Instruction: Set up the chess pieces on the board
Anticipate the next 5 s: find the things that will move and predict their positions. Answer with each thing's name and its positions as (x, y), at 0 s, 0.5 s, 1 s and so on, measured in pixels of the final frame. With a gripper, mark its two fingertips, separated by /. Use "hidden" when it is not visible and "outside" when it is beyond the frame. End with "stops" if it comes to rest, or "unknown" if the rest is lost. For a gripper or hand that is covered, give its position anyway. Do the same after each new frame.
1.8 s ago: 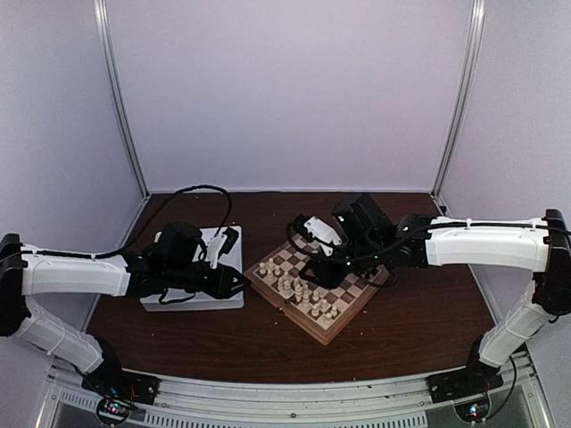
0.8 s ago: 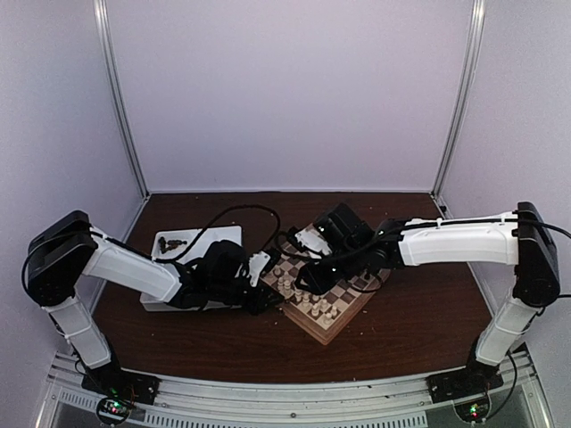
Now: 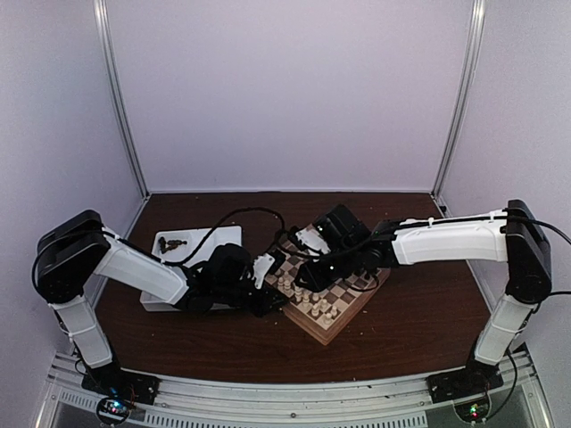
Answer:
black pawn: (287, 300) (287, 300) (287, 300) (287, 300) (287, 300) (287, 300) (276, 295) (228, 275) (197, 277) (200, 282) (199, 285)
robot's left gripper: (284, 297)/(288, 300) (284, 299)/(289, 302) (286, 299)/(290, 303) (288, 301)/(290, 303) (288, 301)/(290, 303) (285, 302)/(287, 304) (276, 299)/(278, 301) (232, 276)/(234, 278) (191, 276)/(194, 278) (196, 281)/(199, 282) (191, 275)/(207, 284)
robot's right gripper: (297, 283)/(303, 279) (296, 285)/(302, 281) (296, 288)/(302, 284) (296, 288)/(302, 284) (296, 288)/(301, 285) (296, 288)/(301, 285) (295, 286)/(300, 282) (293, 281)/(304, 273) (295, 269)/(306, 261) (306, 260)/(316, 251) (307, 261)/(317, 253)

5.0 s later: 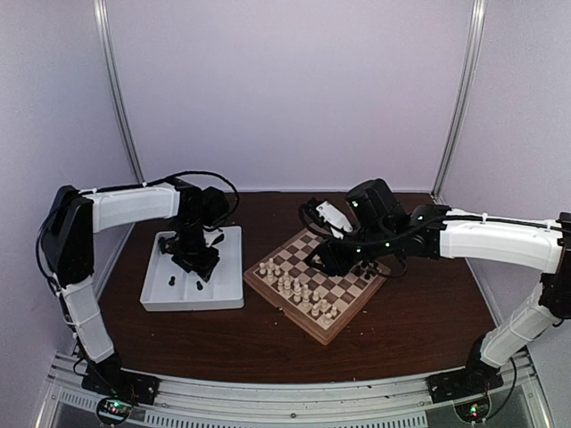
black pawn: (199, 285) (199, 285) hidden hidden hidden hidden (321, 260) stops
robot's left gripper: (190, 271)/(207, 280) (185, 284)/(200, 287) (193, 283)/(204, 285) (197, 282)/(202, 283) (209, 245)/(212, 246) (290, 240)/(293, 241) (318, 249)/(321, 250) (322, 263)/(324, 264) (319, 260)/(327, 266) (303, 226)/(317, 234) (203, 225)/(219, 230)
robot's right gripper: (307, 262)/(317, 253) (305, 263)/(315, 255) (304, 261)/(313, 254) (304, 261)/(313, 254) (305, 258)/(314, 251) (343, 244)/(354, 239) (378, 240)/(389, 237) (382, 244)/(393, 241) (382, 245)/(393, 241) (371, 249)/(383, 245) (329, 246)/(340, 241)

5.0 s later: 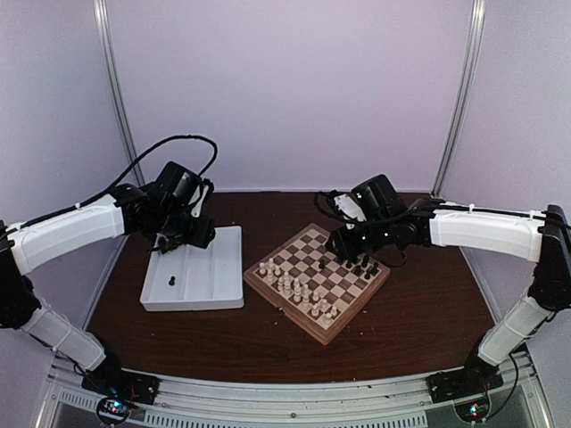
black pawn: (322, 264) (322, 264) hidden hidden hidden hidden hidden hidden (331, 251) stops
robot's left gripper: (197, 229)/(214, 234) (153, 247)/(178, 249) (152, 252)/(177, 253) (153, 253)/(178, 254) (153, 253)/(178, 254) (153, 253)/(178, 255) (153, 254)/(178, 255) (154, 254)/(178, 255) (153, 254)/(175, 255) (157, 273)/(172, 275) (161, 286)/(174, 287)
robot's right gripper: (327, 247)/(339, 242) (315, 257)/(325, 252) (318, 263)/(326, 258) (321, 263)/(326, 260) (327, 254)/(330, 252) (327, 252)/(331, 250) (331, 251)/(335, 249) (329, 252)/(337, 248) (329, 247)/(338, 242) (325, 238)/(335, 233) (325, 246)/(334, 241)

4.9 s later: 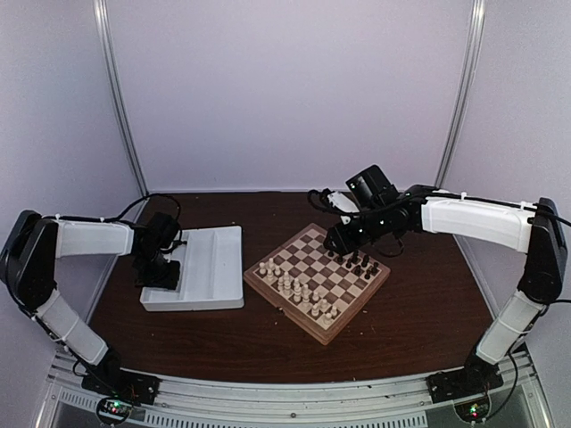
black pawn: hidden hidden hidden hidden (203, 259) (217, 266) (226, 269) stops
robot's left gripper: (160, 284)/(174, 285) (166, 281)/(177, 282) (173, 278)/(178, 278) (165, 274)/(170, 274) (188, 264)/(191, 265) (222, 267)/(224, 270) (226, 267)/(228, 271) (226, 271)/(228, 275) (225, 270)/(227, 274) (222, 267)/(225, 271) (221, 266)/(226, 274)
robot's right gripper: (325, 246)/(335, 241) (324, 246)/(334, 242) (324, 247)/(333, 242) (321, 248)/(330, 243) (260, 252)/(269, 250) (235, 253)/(245, 255) (225, 258)/(234, 260) (223, 267)/(232, 269) (223, 266)/(228, 268) stops

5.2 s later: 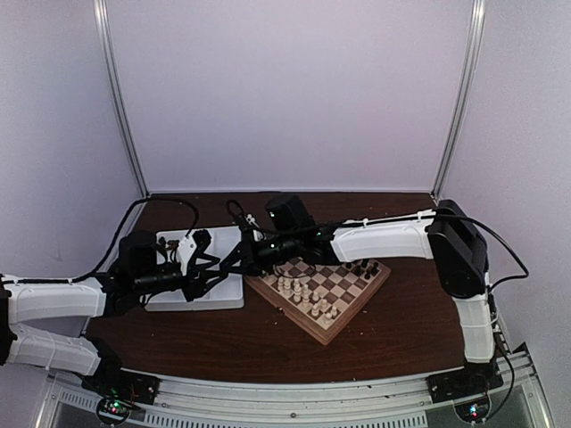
black pawn: (223, 272) (247, 256) (301, 232) (312, 246) hidden hidden (322, 244) stops
robot's left gripper: (219, 261)/(227, 274) (203, 254)/(219, 270) (189, 251)/(210, 263) (187, 245)/(210, 256) (187, 248)/(210, 258) (193, 253)/(216, 261) stops
robot's right gripper: (223, 267)/(225, 267) (246, 257)/(248, 257) (306, 228)/(309, 227) (313, 242)/(316, 241) (310, 244)/(313, 243) (316, 244)/(319, 242) (322, 241)/(324, 240) (322, 245)/(326, 243) (320, 246)/(326, 243) stops

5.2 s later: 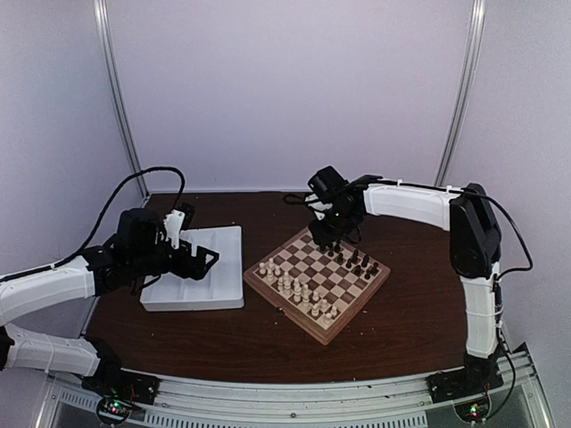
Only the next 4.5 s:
tall black chess piece: hidden hidden hidden (162, 245) (162, 245) (167, 253) (170, 262) (172, 271) (180, 262) (205, 260)
robot's left gripper: (190, 246)/(217, 256) (158, 234)/(185, 233) (161, 234)/(174, 231) (165, 235)/(175, 235) (166, 238)/(175, 239) (171, 247)/(178, 247) (171, 271)/(179, 270) (175, 272)/(177, 272) (176, 259)/(179, 259) (208, 256)/(210, 258)
robot's right gripper: (316, 242)/(329, 234) (311, 223)/(341, 205) (335, 220)/(367, 205) (344, 225)/(375, 209) (350, 220)/(382, 204) (353, 216)/(386, 201) (353, 215)/(386, 200) (353, 214)/(386, 200) (332, 226)/(360, 214) (271, 248)/(293, 243)

